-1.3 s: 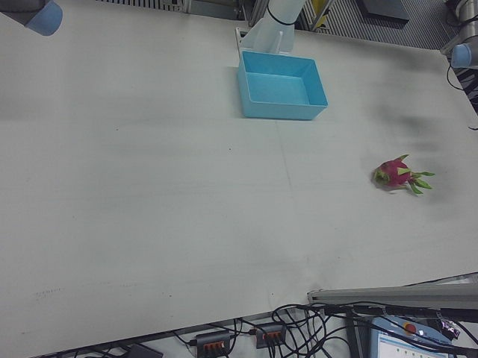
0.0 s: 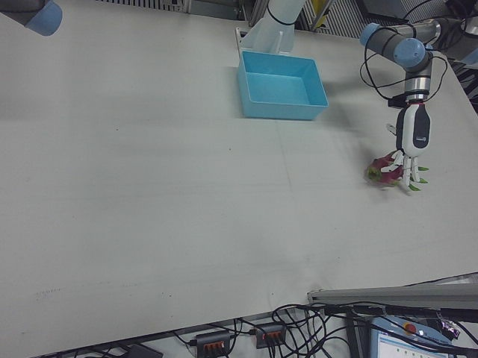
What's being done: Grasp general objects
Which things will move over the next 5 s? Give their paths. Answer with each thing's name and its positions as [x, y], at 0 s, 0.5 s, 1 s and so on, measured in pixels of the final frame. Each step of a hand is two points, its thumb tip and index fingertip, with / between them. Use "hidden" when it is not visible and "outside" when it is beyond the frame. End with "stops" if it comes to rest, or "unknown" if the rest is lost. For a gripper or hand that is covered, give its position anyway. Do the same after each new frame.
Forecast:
pink dragon fruit: [391, 171] [389, 171] [388, 171] [387, 173] [387, 176] [388, 178] [389, 179] [388, 178] [386, 177] [379, 172] [350, 145]
white five-fingered robot hand: [388, 125]/[382, 170] [385, 128]/[381, 173] [382, 130]/[380, 176] [381, 136]/[380, 182] [381, 144]/[382, 190] [382, 149]/[383, 193] [384, 151]/[385, 193] [387, 151]/[382, 192] [389, 151]/[379, 192] [387, 149]/[370, 185] [365, 134]/[336, 152]

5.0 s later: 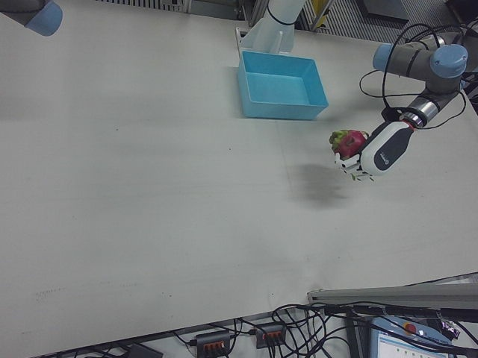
pink dragon fruit: [351, 147] [338, 98] [322, 59] [305, 29] [297, 13] [299, 15] [302, 22] [304, 27] [305, 30] [287, 58] [270, 89]
white five-fingered robot hand: [366, 136]/[337, 154] [354, 87]/[322, 100] [338, 52]/[306, 58] [322, 24]/[288, 25] [314, 11]/[278, 10] [317, 12]/[279, 14] [321, 17]/[283, 24] [323, 21]/[286, 30] [324, 26]/[288, 33] [326, 31]/[288, 42] [344, 46]/[308, 65]

